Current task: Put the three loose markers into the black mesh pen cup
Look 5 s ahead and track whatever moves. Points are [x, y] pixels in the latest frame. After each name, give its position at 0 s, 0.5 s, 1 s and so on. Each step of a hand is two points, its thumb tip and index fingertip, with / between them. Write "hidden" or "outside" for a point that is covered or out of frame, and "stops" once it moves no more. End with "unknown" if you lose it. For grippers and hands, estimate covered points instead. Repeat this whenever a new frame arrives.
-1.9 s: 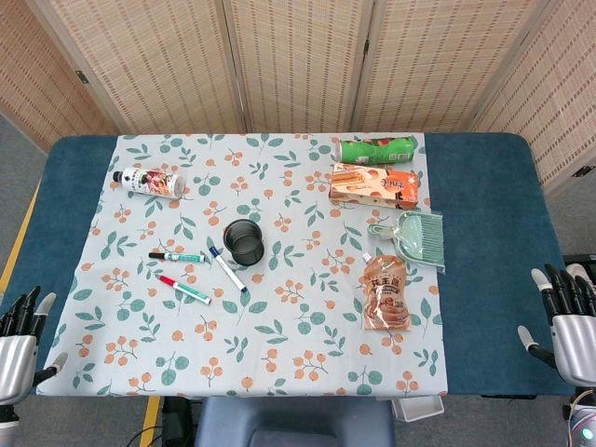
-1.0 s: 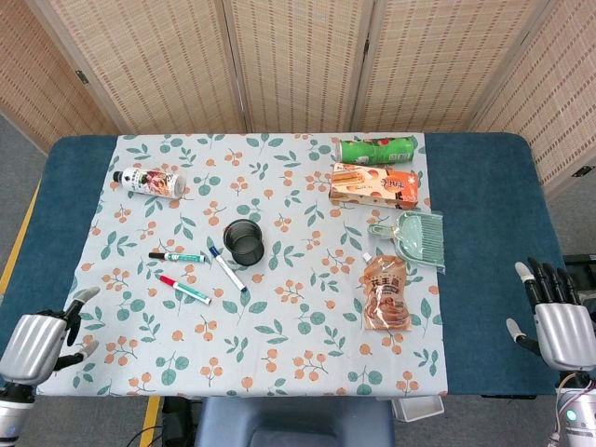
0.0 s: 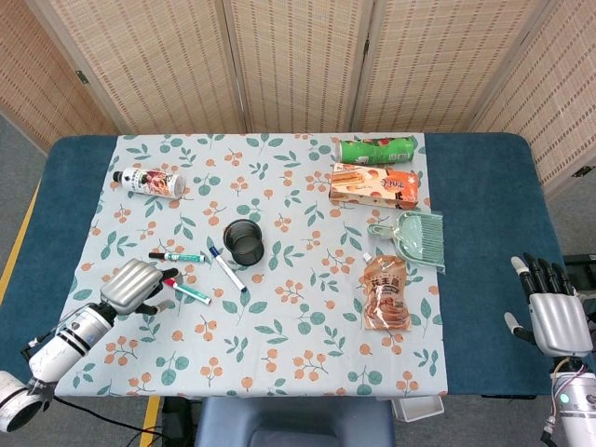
red-capped marker: [183, 289] [183, 289] [183, 289] [183, 289] [183, 289] [183, 290] [179, 286] [188, 242] [209, 215] [241, 213] [249, 230]
left robot hand: [171, 304]/[181, 280] [177, 300]/[186, 281] [182, 298]/[194, 281] [186, 298]/[199, 282] [187, 298]/[198, 285] [188, 299]/[195, 290] [185, 296]/[193, 284] [195, 248]/[194, 235] [215, 219]/[211, 205] [247, 220]/[245, 205] [255, 235]/[254, 207]
right robot hand: [507, 314]/[513, 259] [503, 312]/[508, 258] [500, 313]/[505, 257] [502, 312]/[507, 257] [502, 311]/[507, 255] [504, 312]/[509, 256] [501, 311]/[506, 255] stops

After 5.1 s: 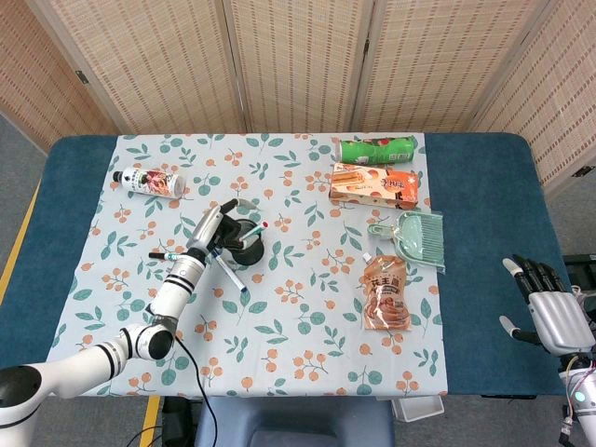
black-capped marker: [177, 257] [177, 257] [177, 257] [177, 257] [177, 257] [177, 257] [177, 257] [177, 257] [177, 257] [175, 257] [167, 239]
left robot hand: [257, 237]/[256, 208] [231, 256]/[229, 209] [145, 297]/[149, 257] [151, 284]/[157, 254] [164, 273]/[173, 250] [171, 271]/[180, 250] [174, 269]/[181, 250] [176, 267]/[183, 251] [179, 265]/[183, 251] [177, 264]/[179, 250] [171, 245]/[171, 232]
right robot hand: [501, 318]/[505, 260] [500, 319]/[503, 263] [492, 322]/[491, 265] [490, 321]/[488, 265] [489, 320]/[488, 264] [492, 319]/[492, 263] stops

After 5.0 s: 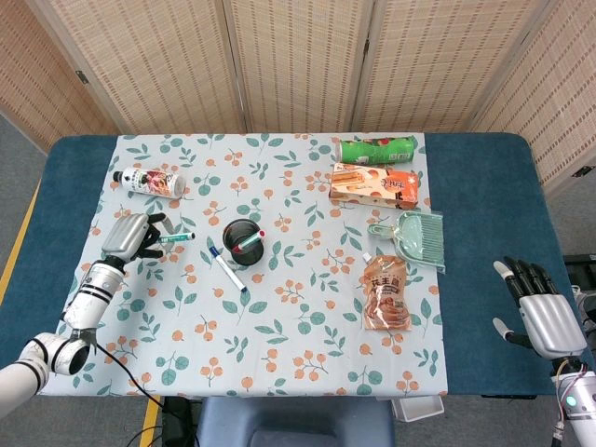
black-capped marker: [167, 239] [178, 208] [230, 213] [249, 215] [252, 226] [249, 237] stops
left robot hand: [171, 245]/[171, 232] [183, 214]/[175, 200] [234, 221]/[228, 208] [251, 221]/[247, 209] [256, 232]/[248, 207] [237, 262]/[229, 220] [193, 317]/[199, 276] [194, 333]/[213, 301] [198, 310]/[222, 285] [211, 296]/[233, 278] [227, 290]/[246, 275]
right robot hand: [495, 319]/[495, 263] [491, 319]/[490, 264] [500, 319]/[503, 262] [505, 318]/[508, 260] [507, 319]/[511, 261] [500, 321]/[502, 264] [489, 324]/[487, 268] [487, 323]/[484, 266] [483, 322]/[480, 266] [483, 320]/[480, 265] [486, 318]/[485, 263]

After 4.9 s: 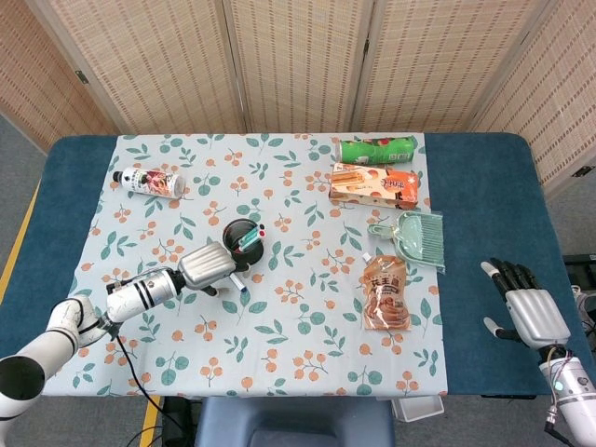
blue-capped white marker: [228, 269] [228, 269] [228, 269] [229, 268] [230, 268] [225, 269] [215, 252] [203, 217] [230, 211] [244, 216] [249, 225]
left robot hand: [226, 291]/[246, 277] [228, 285]/[249, 270] [230, 286]/[251, 271] [233, 286]/[250, 274] [233, 285]/[247, 278] [230, 284]/[240, 276] [222, 264]/[229, 255] [212, 218]/[209, 203] [240, 208]/[232, 192] [254, 211]/[248, 197] [259, 224]/[254, 200]
right robot hand: [485, 318]/[483, 264] [490, 317]/[490, 261] [491, 315]/[490, 260] [492, 314]/[491, 259] [492, 314]/[491, 258] [491, 314]/[490, 258] [489, 315]/[487, 259] [487, 315]/[485, 259] [491, 314]/[491, 258] [496, 315]/[497, 258] [496, 315]/[497, 259]

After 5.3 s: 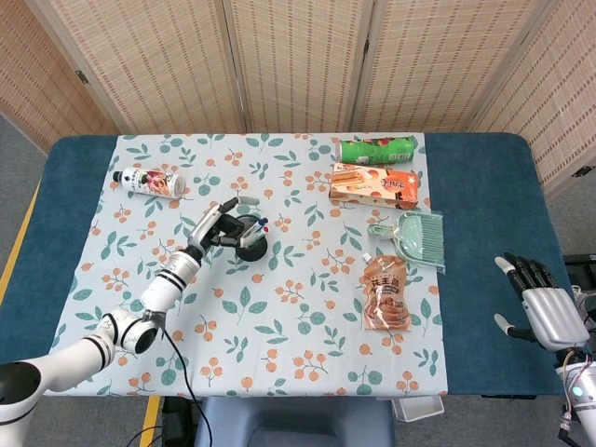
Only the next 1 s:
left robot hand: [262, 233]/[258, 202] [223, 256]/[222, 193] [86, 297]/[92, 237]

